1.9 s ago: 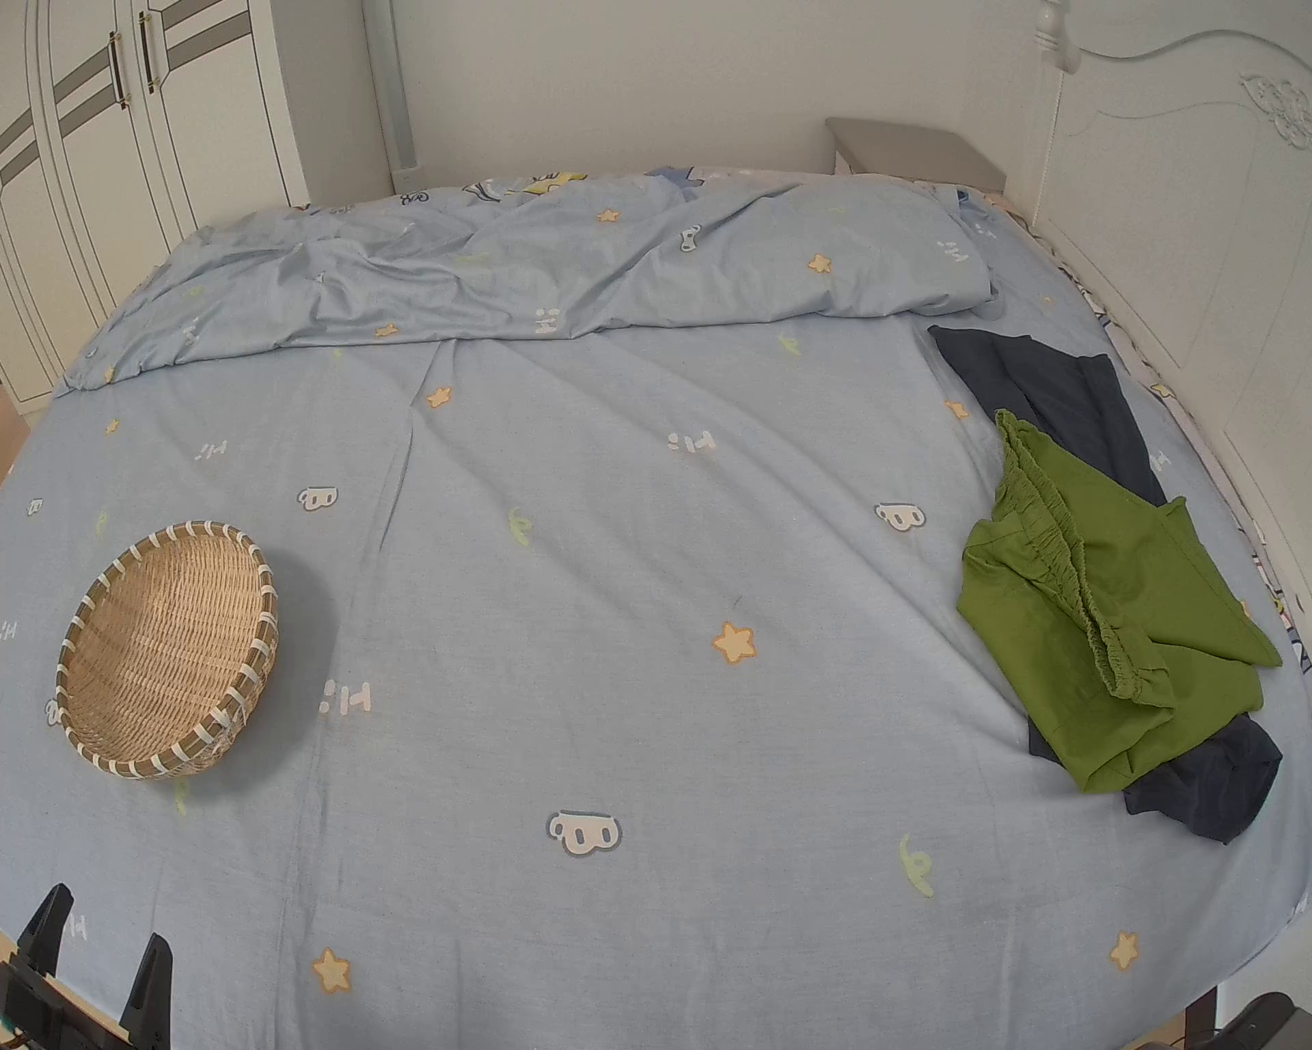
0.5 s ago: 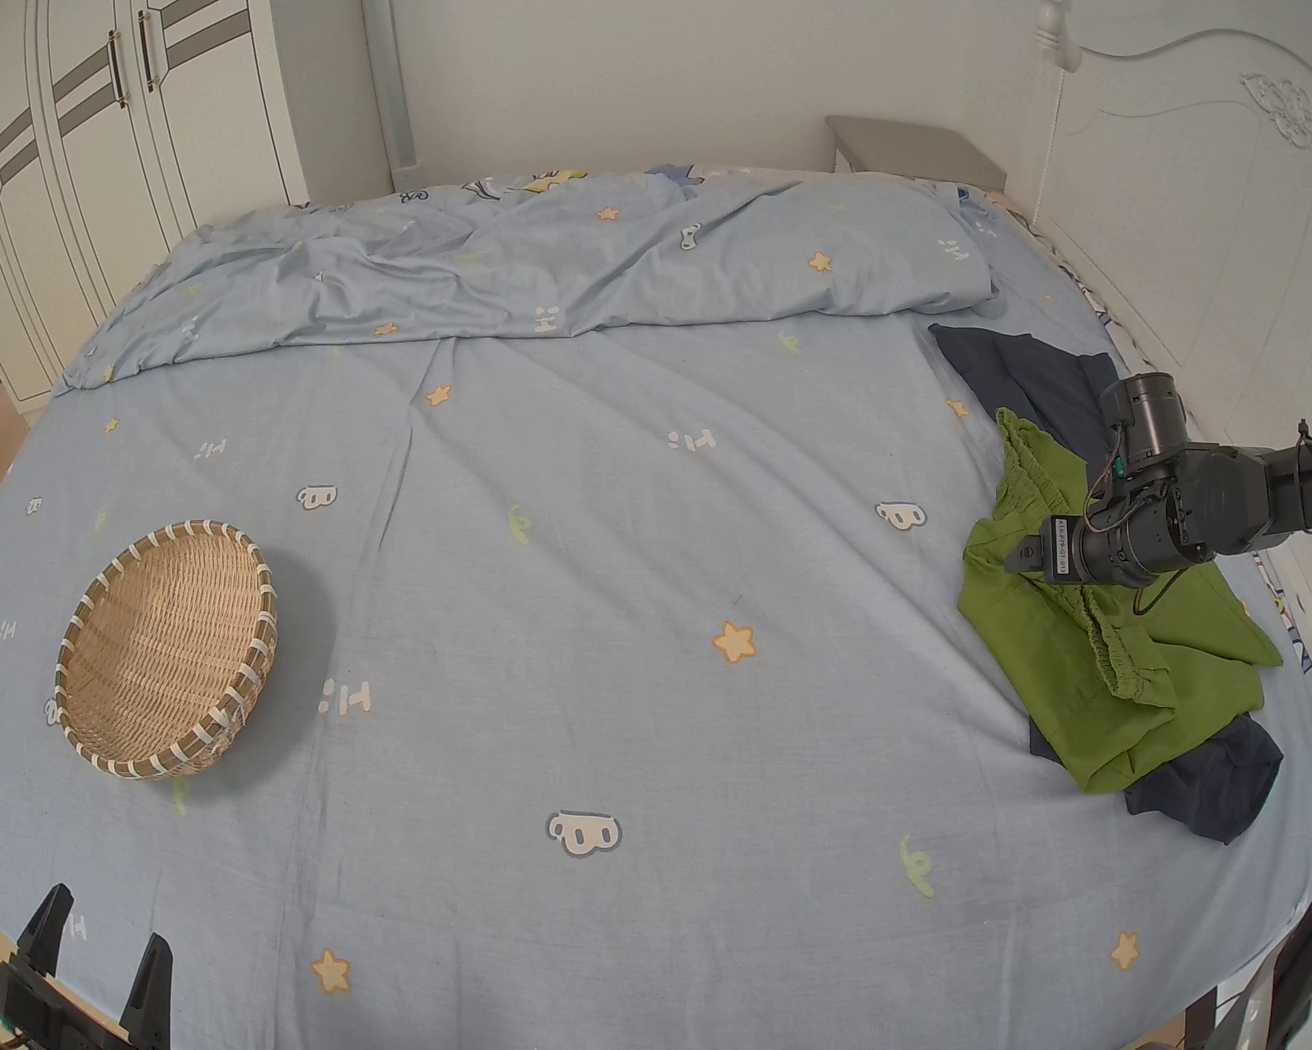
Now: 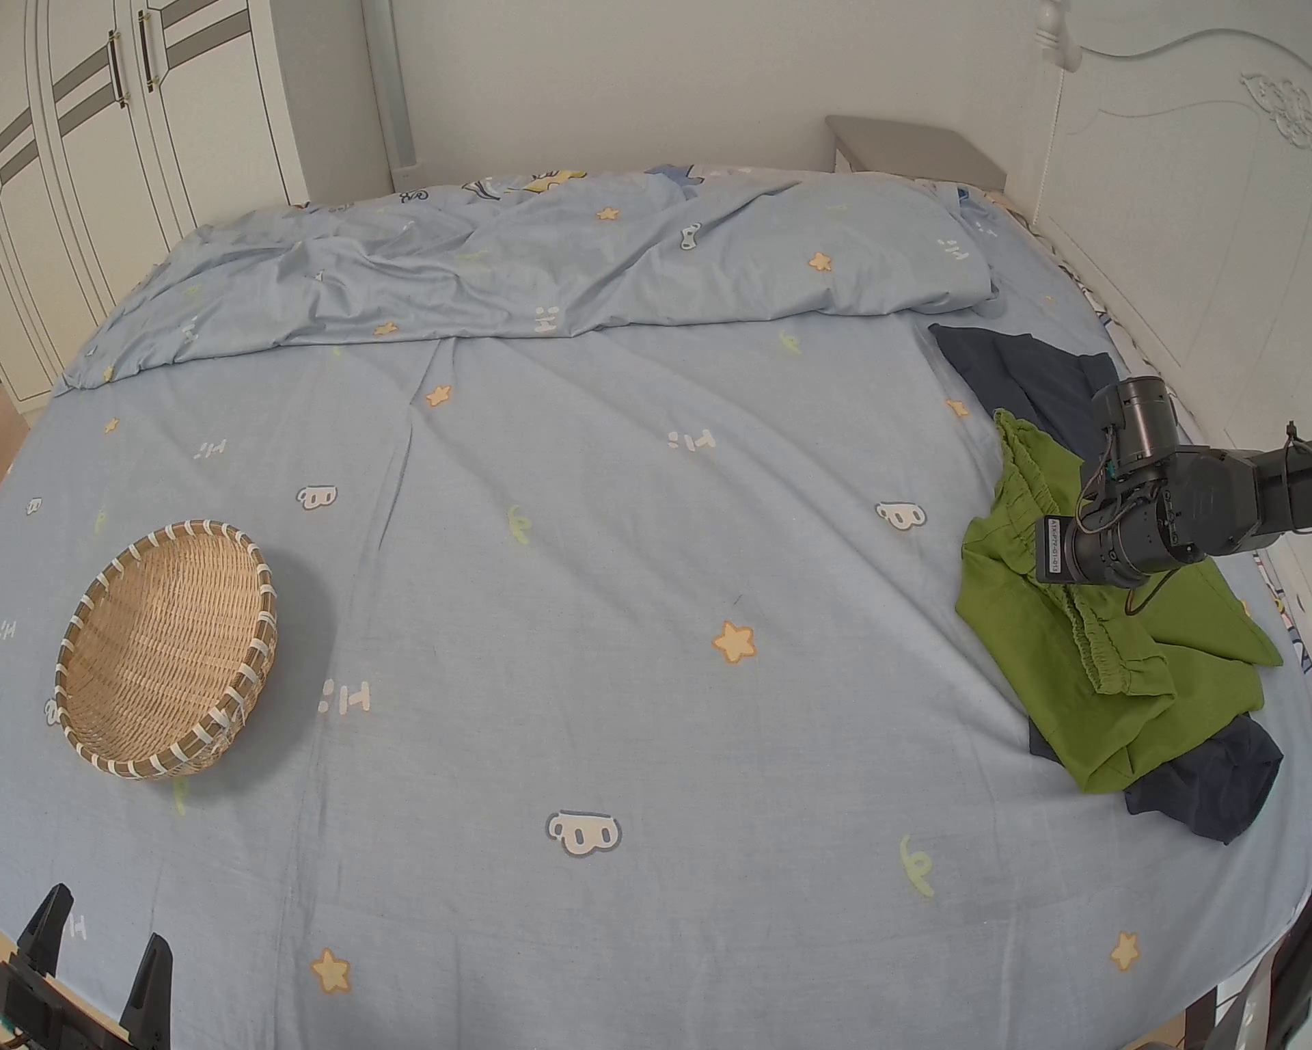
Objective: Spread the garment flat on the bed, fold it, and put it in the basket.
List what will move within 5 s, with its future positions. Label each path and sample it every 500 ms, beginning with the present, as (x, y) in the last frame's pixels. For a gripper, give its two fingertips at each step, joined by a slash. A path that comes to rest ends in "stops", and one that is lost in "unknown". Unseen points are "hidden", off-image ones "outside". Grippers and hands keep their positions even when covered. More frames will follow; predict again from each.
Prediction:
green drawstring shorts: (1103, 607) (1099, 611) (1054, 660) (890, 718) (763, 767) (734, 771) stops
robot's left gripper: (61, 880)/(153, 932) (61, 880)/(153, 932) (61, 880)/(153, 932) (61, 880)/(153, 932) (61, 880)/(153, 932) (60, 880)/(151, 931) (24, 845)/(104, 903) (149, 782)/(201, 838) (335, 889)/(405, 943) (360, 920)/(430, 956) (408, 930)/(477, 953)
robot's right gripper: (1035, 568)/(1044, 568) (995, 579)/(1004, 578) (855, 615)/(868, 613) (603, 606)/(621, 603) (419, 657)/(478, 646) (373, 727)/(538, 687) (552, 662)/(714, 639) (846, 633)/(946, 641) (1043, 702)/(1092, 705) (1050, 731)/(1097, 721) (1048, 730)/(1096, 718)

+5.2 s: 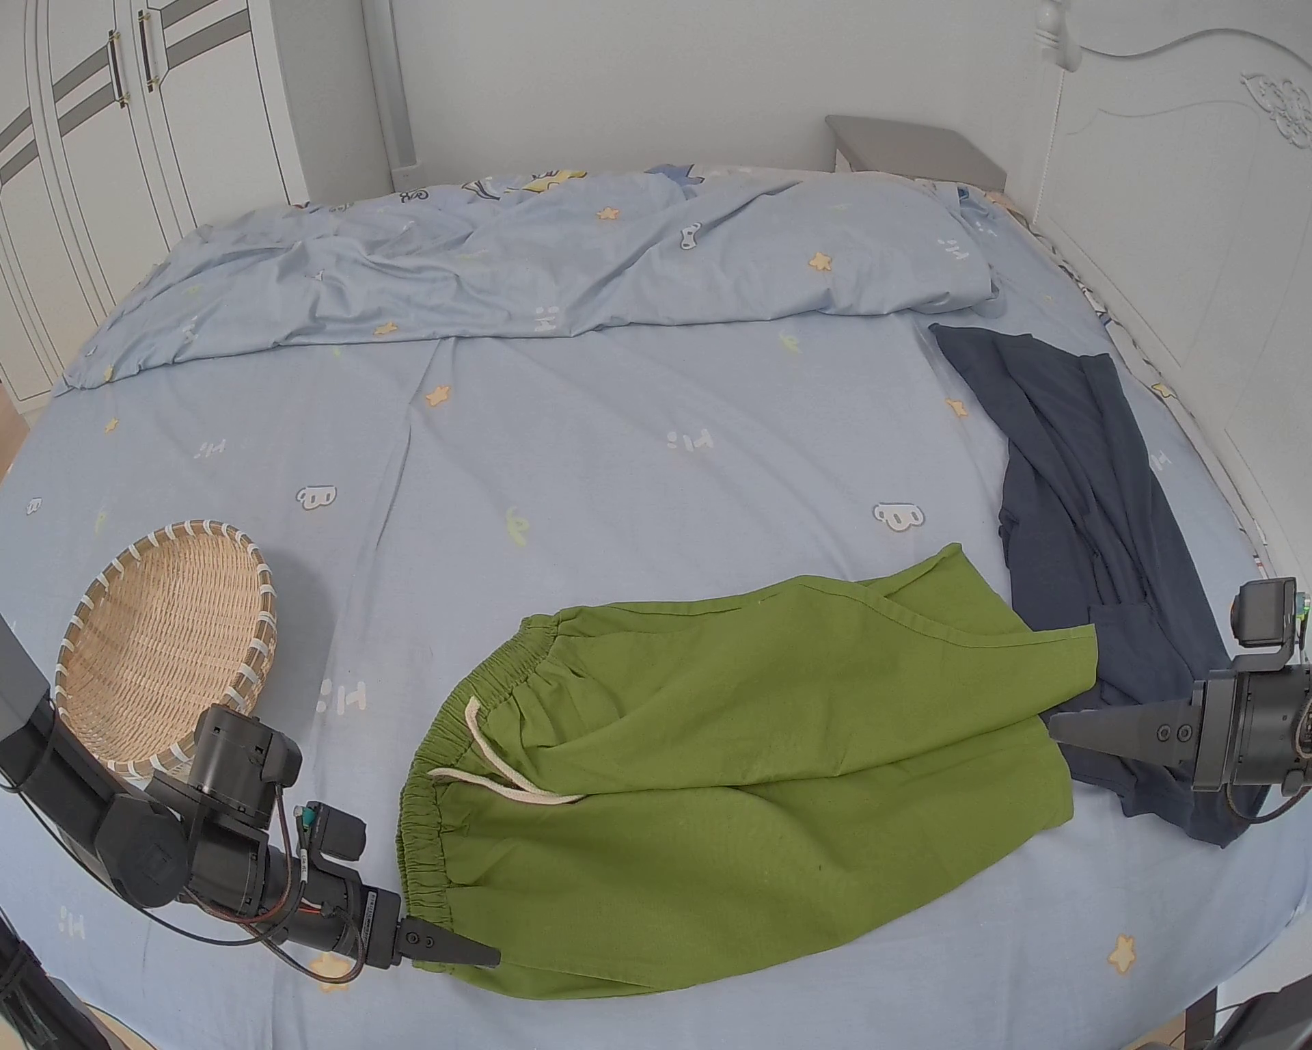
green drawstring shorts: (734, 771) (736, 769) (720, 755) (717, 755) (714, 755) (713, 753) (704, 744) stops
robot's left gripper: (420, 929)/(490, 949) (457, 933)/(463, 933) (377, 879)/(381, 878) (364, 874)/(367, 872) (363, 870)/(366, 869) (364, 869)/(367, 868) (364, 862)/(367, 861) stops
robot's right gripper: (1048, 730)/(1096, 718) (1047, 730)/(1095, 720) (1032, 804)/(1090, 791) (1033, 824)/(1082, 815) (996, 778)/(1039, 774) (1001, 763)/(1011, 763) (998, 711)/(1001, 711) (972, 695)/(1002, 701) (998, 703)/(1031, 711) (1021, 750)/(1049, 747) (990, 789)/(1023, 788)

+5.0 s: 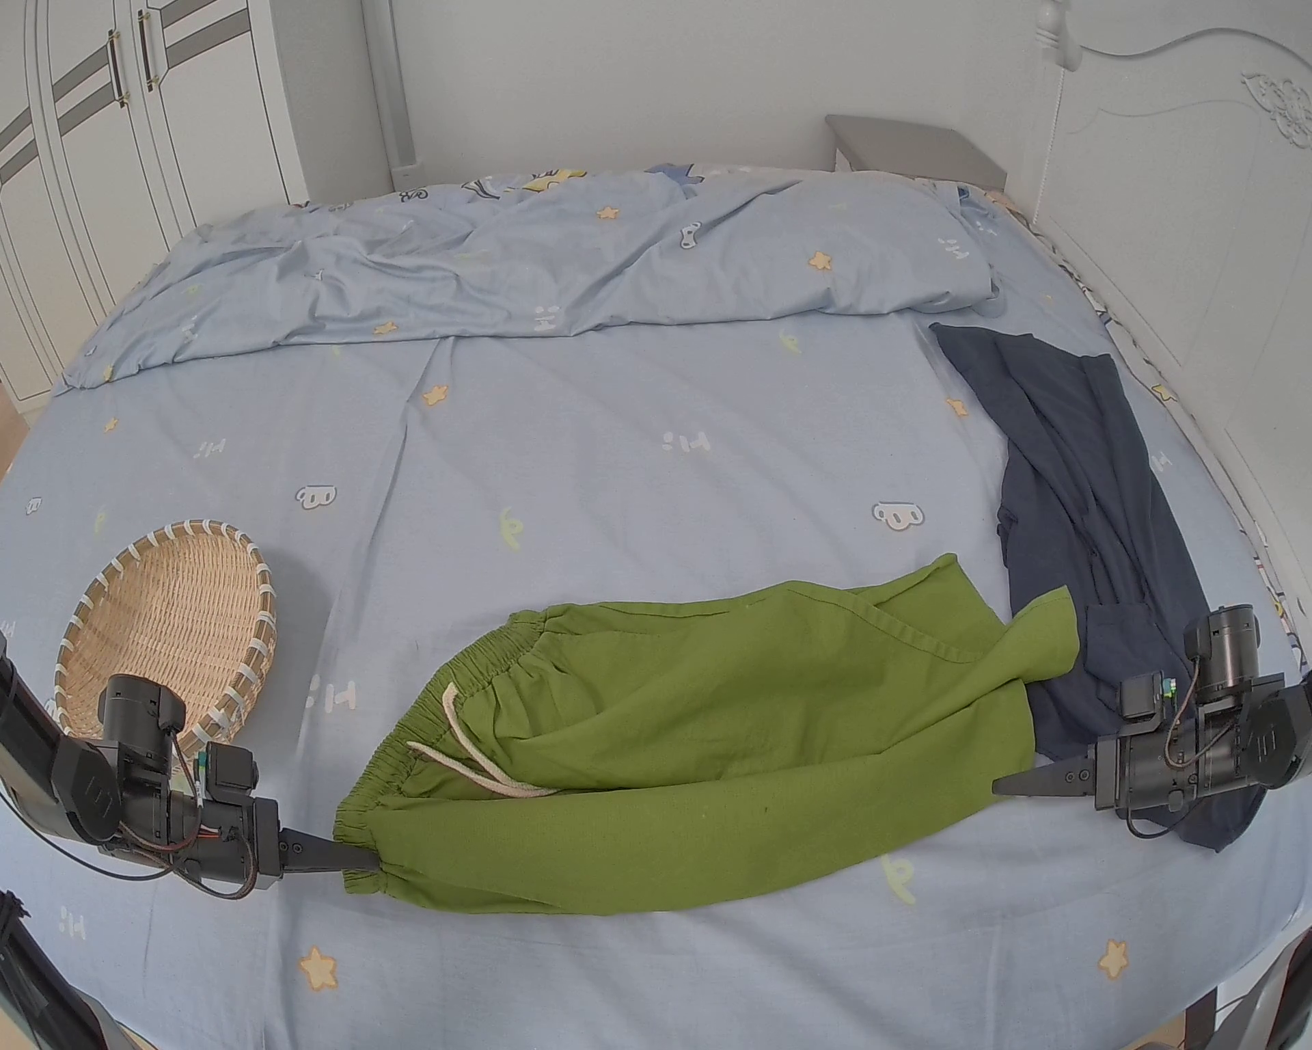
green drawstring shorts: (705, 742) (705, 742) (706, 742) (710, 746) (699, 799) (689, 849) (691, 880) stops
robot's left gripper: (365, 853)/(368, 852) (365, 852)/(368, 850) (365, 850)/(368, 848) (361, 843)/(364, 840) (321, 880)/(324, 876) (302, 948)/(306, 945) (319, 997)/(323, 996) (303, 1000)/(342, 988) (255, 944)/(292, 921) (246, 722)/(284, 685) (392, 648)/(460, 618)
robot's right gripper: (990, 789)/(1023, 788) (972, 776)/(1004, 770) (976, 776)/(986, 775) (985, 784)/(988, 784) (1024, 860)/(1026, 862) (1024, 973)/(1026, 972) (1015, 1009)/(1018, 1008) (987, 1022)/(1028, 1006) (1017, 1011)/(1058, 988) (1095, 836)/(1126, 803) (1088, 744)/(1118, 723)

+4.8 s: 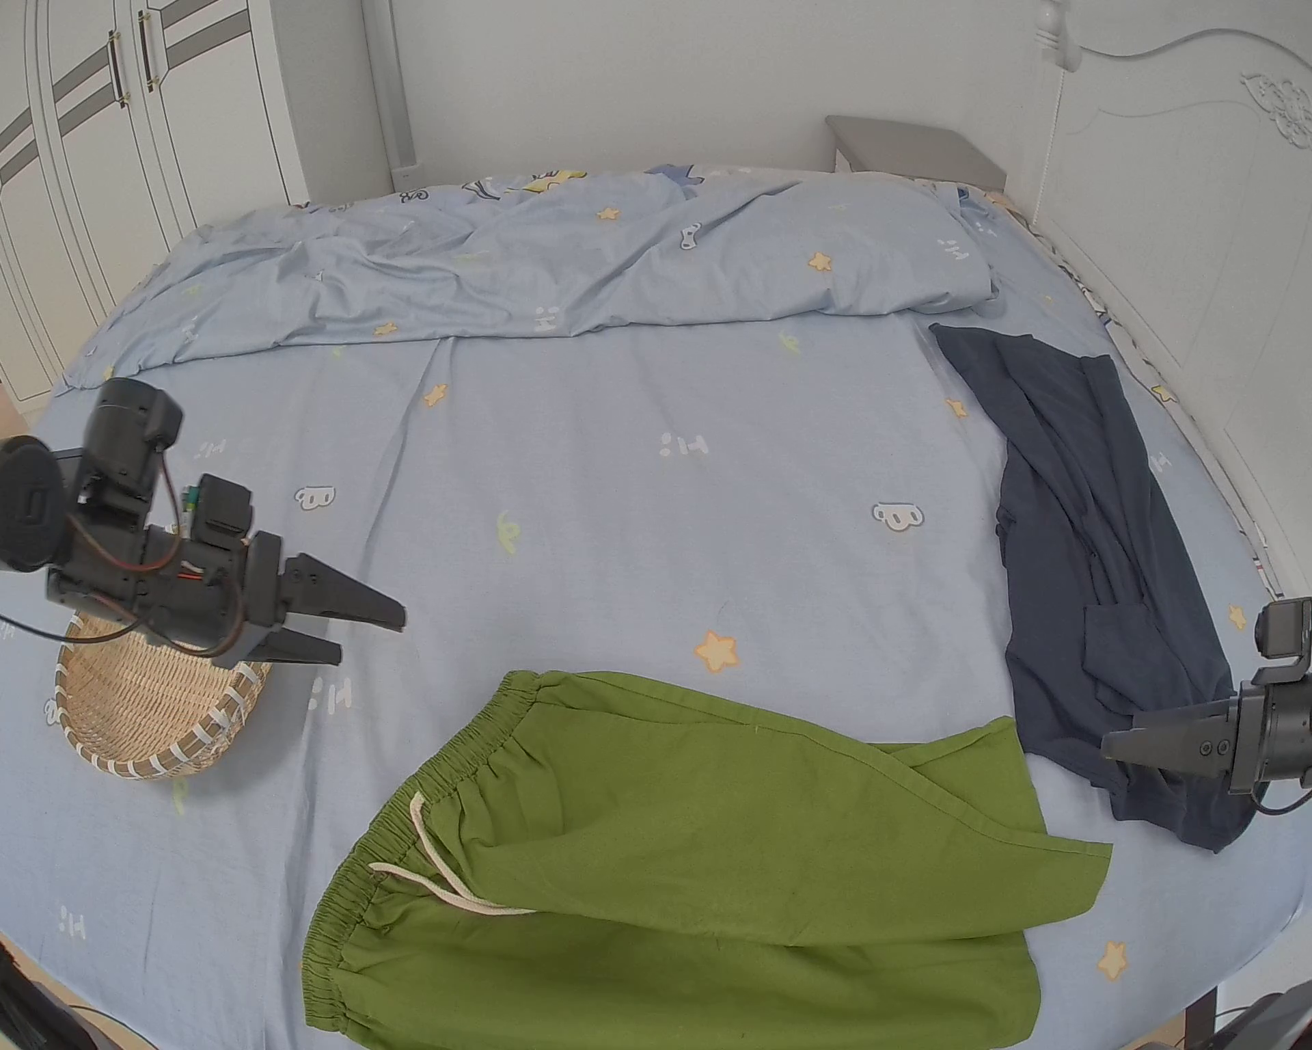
green drawstring shorts: (689, 888) (689, 888) (689, 888) (690, 888) (680, 881) (672, 876) (670, 876) (670, 875) (669, 875) (668, 874) (679, 848)
robot's left gripper: (334, 646)/(393, 608) (452, 677)/(524, 654) (476, 696)/(546, 670) (500, 706)/(550, 688) (505, 681)/(512, 678) (468, 663)/(475, 659) (471, 664)/(478, 661) (471, 665)/(477, 661) (471, 665)/(478, 662) (459, 669)/(465, 666) (412, 635)/(418, 632)
robot's right gripper: (1101, 748)/(1130, 725) (1066, 761)/(1097, 738) (1057, 772)/(1090, 749) (1057, 772)/(1090, 750) (1056, 775)/(1089, 753) (1058, 813)/(1096, 805) (1041, 855)/(1082, 859) (1030, 829)/(1071, 833) (1041, 831)/(1044, 832) (1053, 812)/(1056, 812) (1066, 719)/(1069, 720)

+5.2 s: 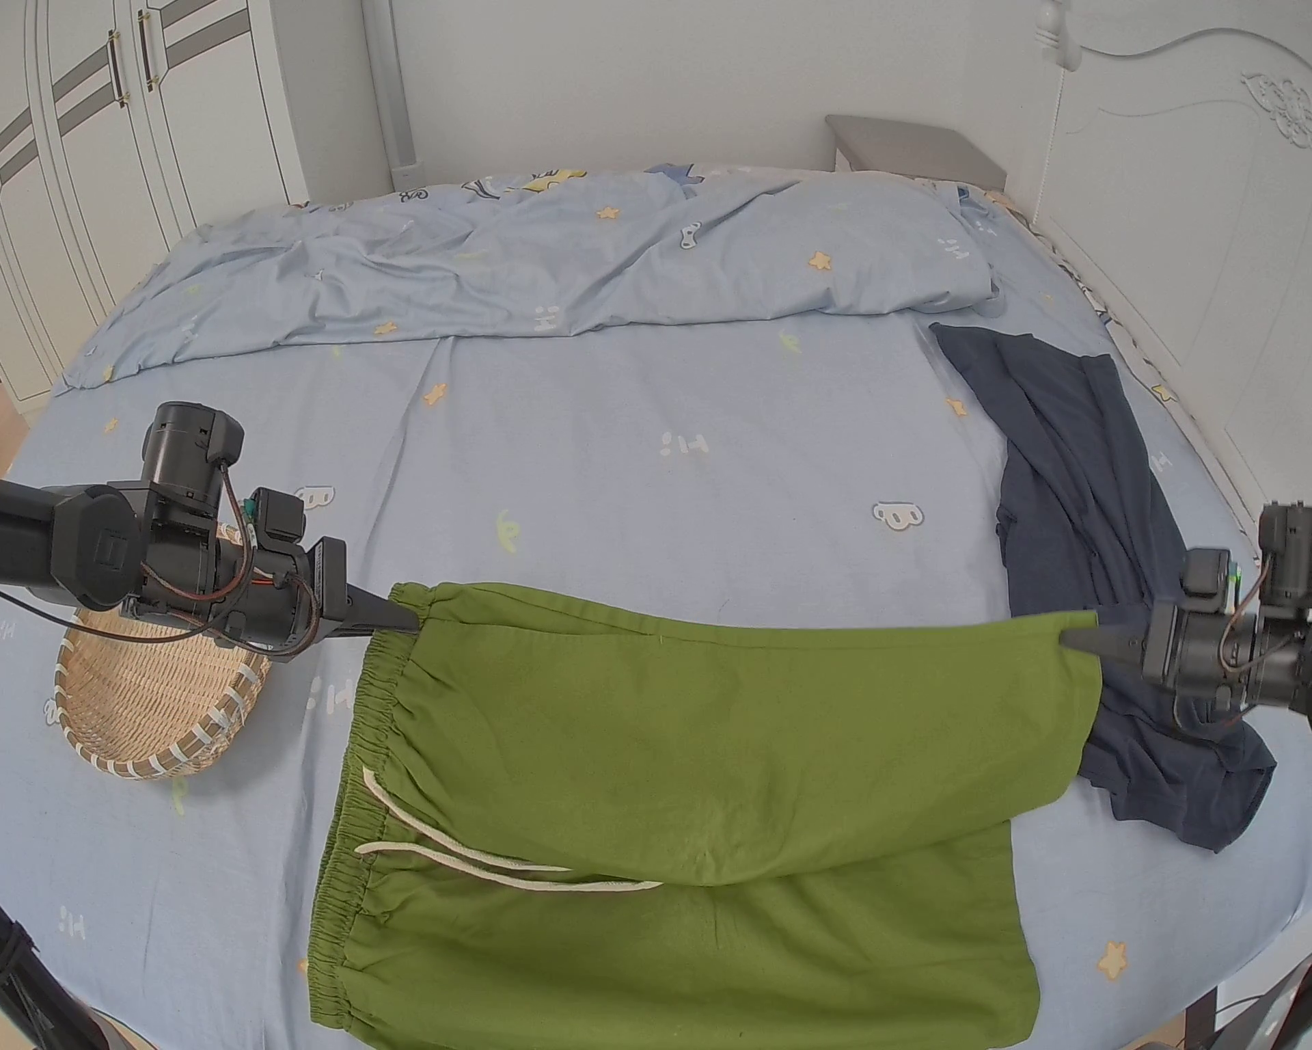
green drawstring shorts: (685, 835) (692, 781) (688, 754) (685, 753) (681, 756) (683, 771) stops
robot's left gripper: (402, 617)/(408, 614) (380, 560)/(385, 556) (356, 536)/(362, 533) (363, 540)/(368, 537) (361, 545)/(379, 534) (339, 545)/(394, 510) (312, 637)/(364, 590) (312, 873)/(354, 850) (315, 955)/(359, 949) (324, 941)/(367, 932) (334, 907)/(367, 893)
robot's right gripper: (1056, 640)/(1059, 641) (1001, 476)/(1004, 479) (951, 444)/(955, 445) (913, 442)/(917, 443) (887, 452)/(906, 456) (876, 443)/(942, 461) (931, 566)/(998, 587) (1004, 742)/(1062, 751) (1026, 774)/(1079, 774) stops

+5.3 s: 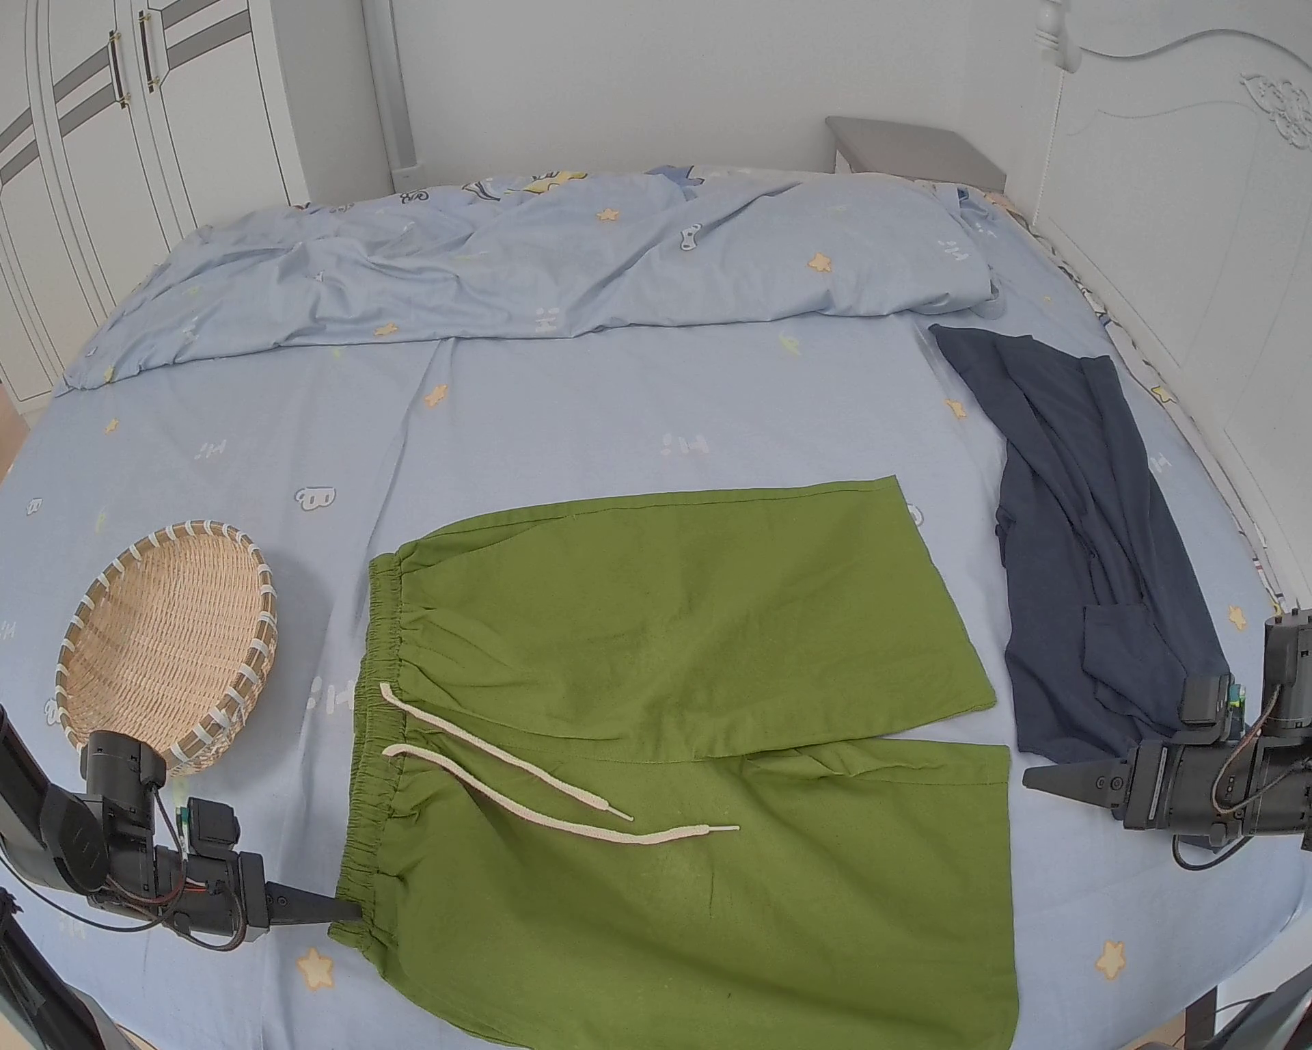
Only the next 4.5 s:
green drawstring shorts: (685, 771) (681, 773) (678, 775) (678, 775) (677, 775) (678, 777) (680, 782) (667, 760) (685, 677) (681, 625)
robot's left gripper: (349, 905)/(352, 904) (319, 929)/(322, 928) (318, 930)/(321, 930) (318, 922)/(320, 921) (319, 918)/(322, 917) (318, 916)/(321, 916) (320, 943)/(322, 942) (283, 872)/(285, 868) (281, 682)/(283, 675) (315, 560)/(318, 553)
robot's right gripper: (1020, 780)/(1074, 783) (1011, 891)/(1067, 882) (982, 1007)/(1033, 980) (954, 1041)/(1008, 1012) outside/(975, 1031) outside outside (981, 953)/(986, 951) (993, 643)/(997, 644) (958, 488)/(964, 491)

